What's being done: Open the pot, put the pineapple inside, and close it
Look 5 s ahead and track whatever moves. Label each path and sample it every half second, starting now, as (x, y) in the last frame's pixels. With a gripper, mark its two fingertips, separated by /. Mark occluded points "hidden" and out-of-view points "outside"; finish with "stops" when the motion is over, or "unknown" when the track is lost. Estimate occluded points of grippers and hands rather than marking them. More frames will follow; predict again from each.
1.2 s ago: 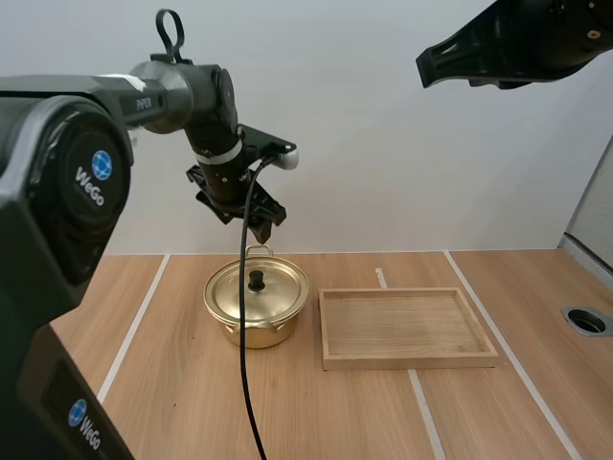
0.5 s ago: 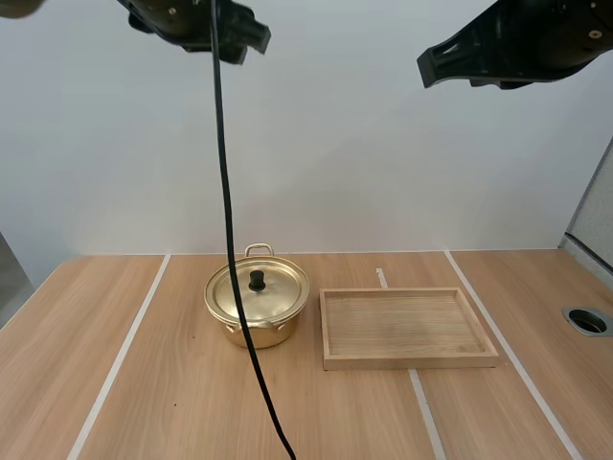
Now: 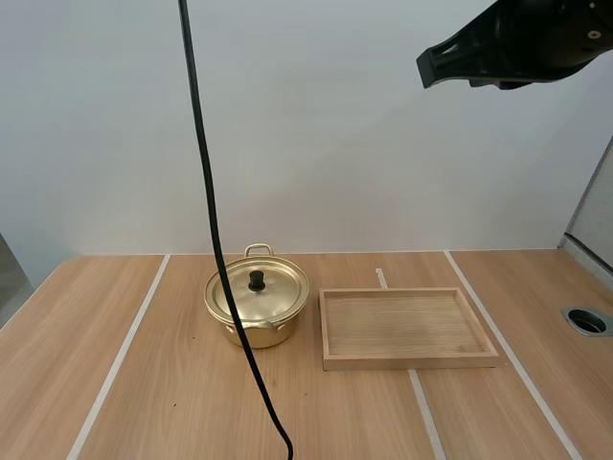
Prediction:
robot's left gripper: outside outside outside outside outside (157, 154)/(157, 154) (166, 235)/(166, 235) (176, 291)/(176, 291) (180, 326)/(180, 326) stops
robot's right gripper: (471, 69)/(471, 69) (471, 69)/(471, 69) (457, 58)/(457, 58) (466, 3)/(466, 3) (494, 84)/(494, 84) (487, 182)/(487, 182) (472, 226)/(472, 226) (450, 305)/(450, 305) (447, 337)/(447, 337) stops

